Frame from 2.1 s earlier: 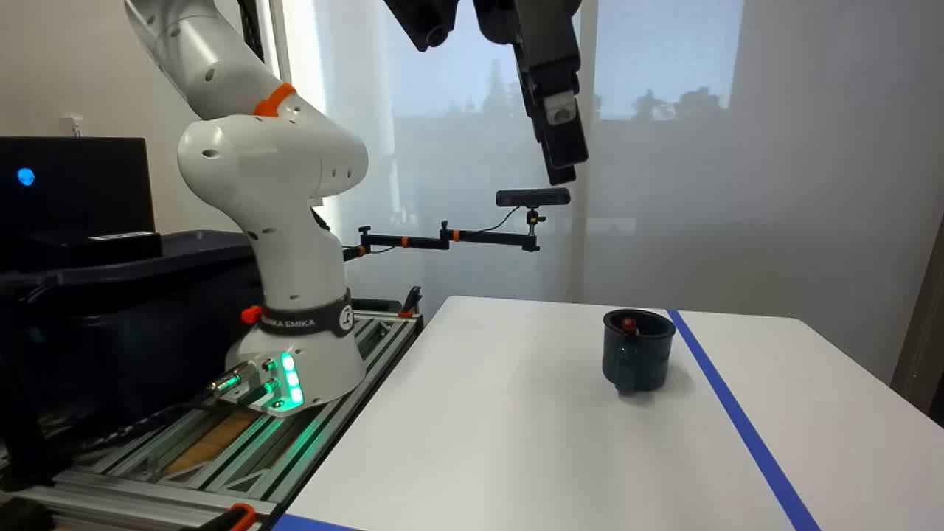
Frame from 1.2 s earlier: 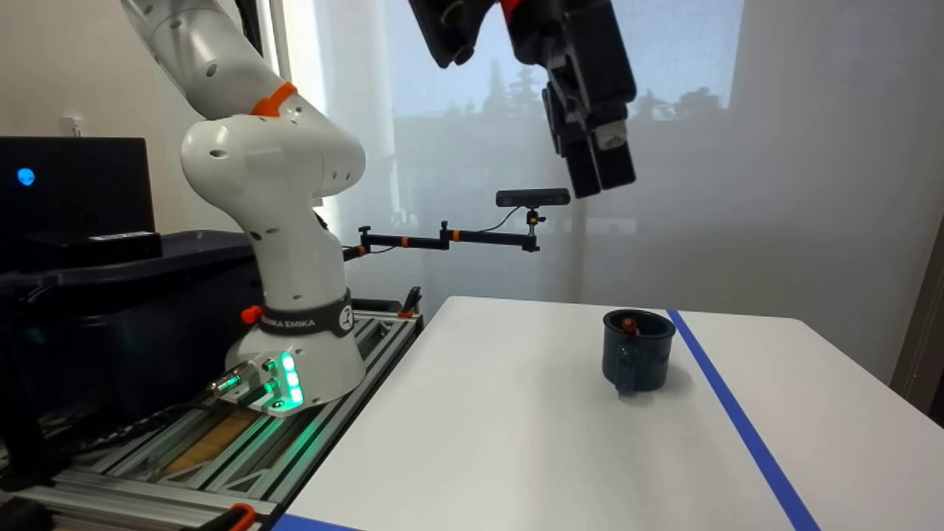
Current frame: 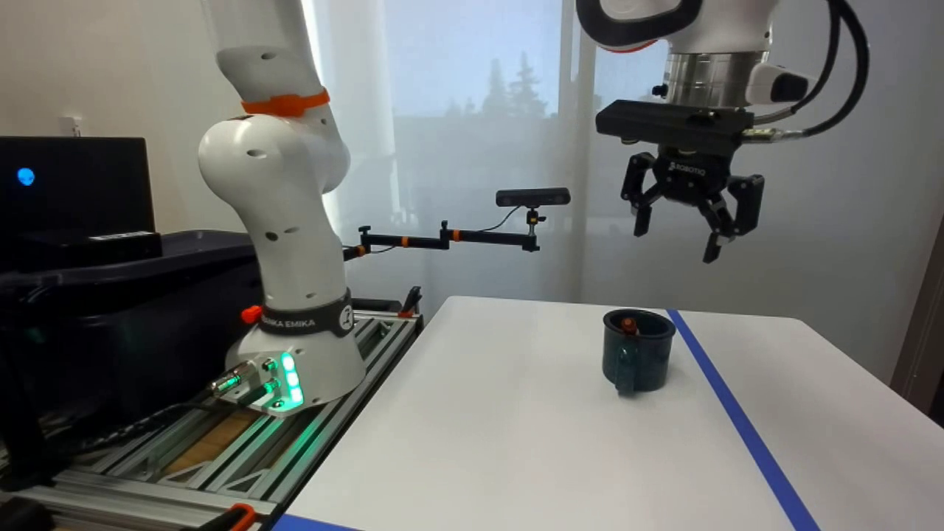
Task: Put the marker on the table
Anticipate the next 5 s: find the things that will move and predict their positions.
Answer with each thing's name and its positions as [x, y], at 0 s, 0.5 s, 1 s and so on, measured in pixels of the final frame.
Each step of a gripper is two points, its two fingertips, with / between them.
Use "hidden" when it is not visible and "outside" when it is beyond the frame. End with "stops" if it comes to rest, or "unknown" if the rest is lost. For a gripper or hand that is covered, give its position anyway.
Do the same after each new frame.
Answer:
gripper: [707, 261]/[642, 237] [703, 277]/[639, 253] [703, 295]/[639, 271] [672, 283]/[620, 255] [670, 285]/[619, 256] [653, 281]/[605, 255] [657, 286]/[608, 264] [669, 308]/[618, 288] [666, 321]/[627, 305] [656, 324]/[630, 313] [641, 334]/[619, 323]

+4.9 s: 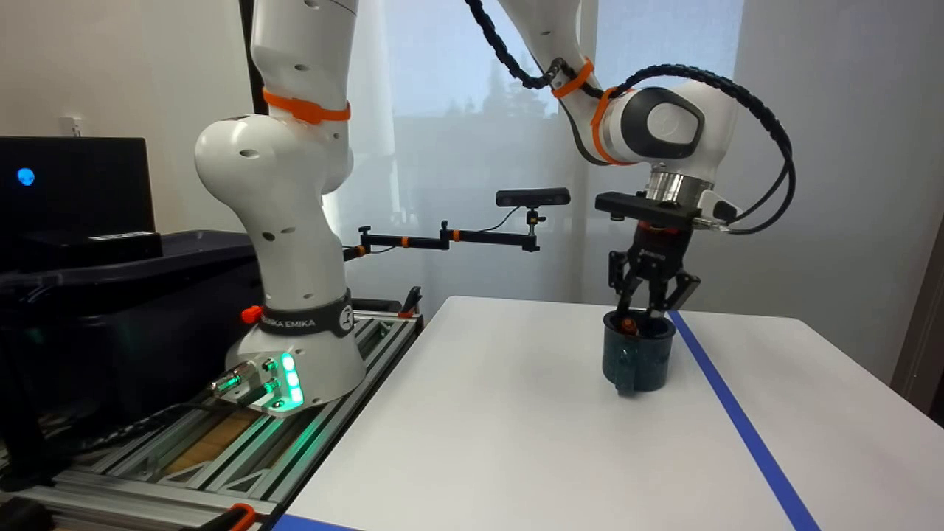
brown Expo marker: [634, 342] [631, 341] [630, 339] [627, 319] [607, 292] [598, 299] [591, 330] [620, 357] [639, 386] [632, 394] [628, 403]
gripper: [646, 331]/[621, 320] [639, 338]/[616, 327] [634, 339]/[623, 334] [630, 314]/[620, 310] [605, 292]/[596, 287] [590, 297]/[583, 293] [564, 329]/[560, 325] [615, 355]/[610, 349] [629, 388]/[623, 382] [622, 398]/[615, 391] [632, 393]/[608, 370]

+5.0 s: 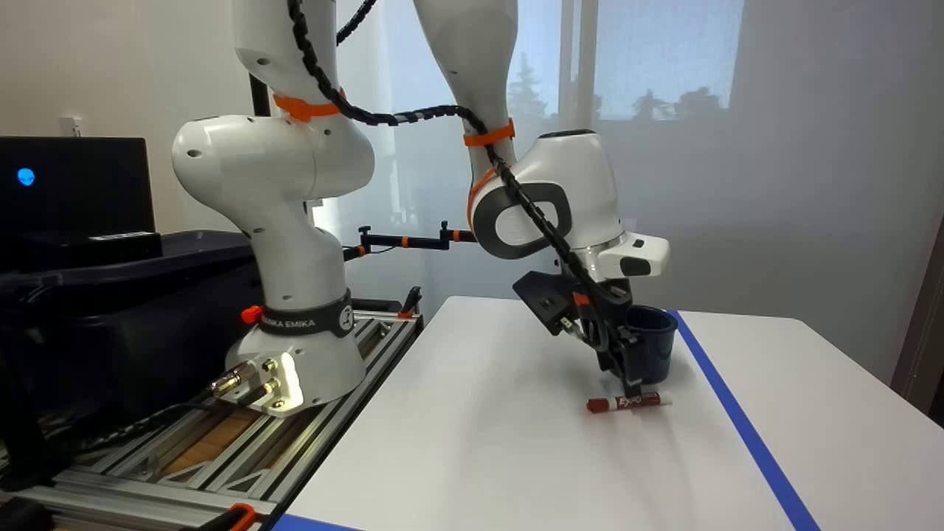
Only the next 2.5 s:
gripper: [632, 393]/[608, 370] [625, 369]/[596, 337] [609, 356]/[587, 319] [601, 306]/[583, 274] [592, 271]/[582, 250] [592, 272]/[582, 250]

